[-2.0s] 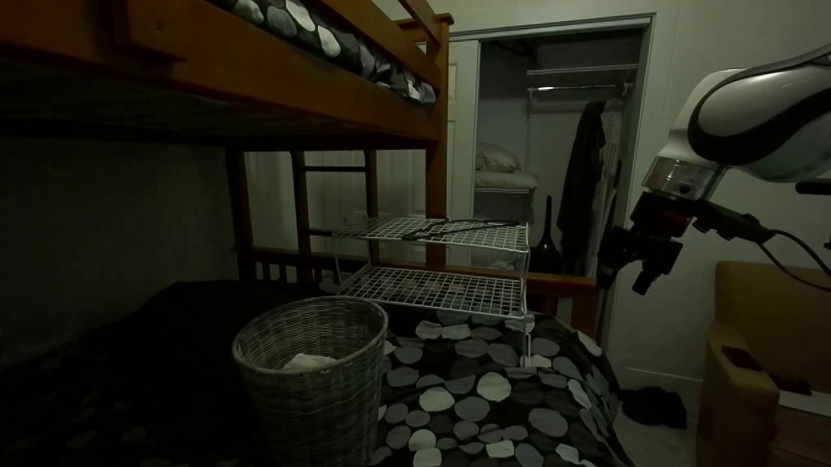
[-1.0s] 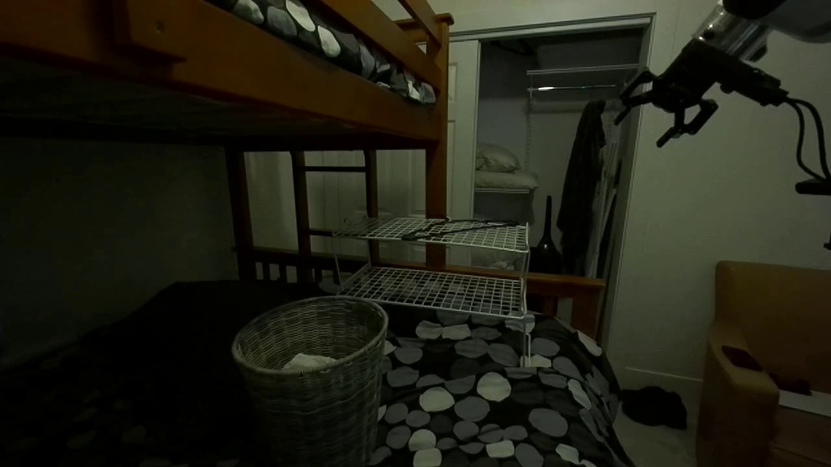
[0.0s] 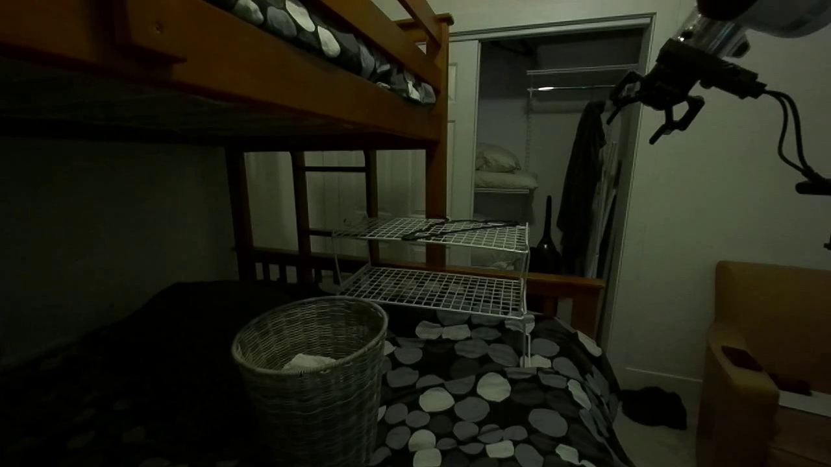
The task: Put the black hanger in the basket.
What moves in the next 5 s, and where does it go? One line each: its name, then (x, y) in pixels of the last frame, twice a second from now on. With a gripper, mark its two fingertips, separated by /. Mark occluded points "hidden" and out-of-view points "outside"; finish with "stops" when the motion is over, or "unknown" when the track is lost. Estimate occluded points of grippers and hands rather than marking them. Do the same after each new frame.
gripper: (648, 143)/(608, 126) (586, 185)/(547, 178) (550, 197)/(518, 192) (548, 196)/(516, 191) (530, 213)/(500, 206) (524, 218)/(497, 209) (512, 213)/(490, 201) (507, 227)/(493, 219) (507, 229)/(502, 226) (510, 225)/(499, 218) (510, 230)/(502, 225)

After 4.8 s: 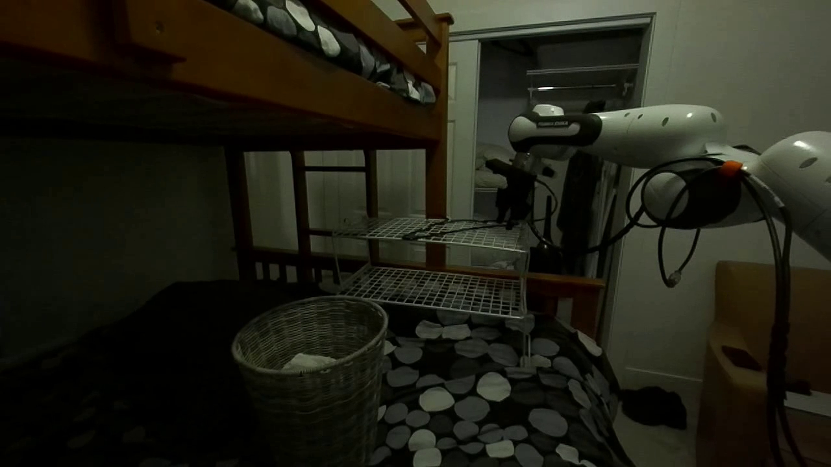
black hanger: (456, 230) (456, 230) (454, 230) (453, 231) (448, 231) (424, 228) (402, 227) (385, 237) (364, 266) (347, 292) (338, 305)
gripper: (509, 230)/(501, 224) (511, 229)/(500, 221) (509, 233)/(501, 228) (508, 231)/(506, 231) (504, 216)/(502, 215) (485, 201)/(483, 201) (451, 203)/(449, 202) (437, 208)/(434, 207) (409, 221)/(407, 221) (388, 239)/(385, 239) (395, 237)/(378, 237)

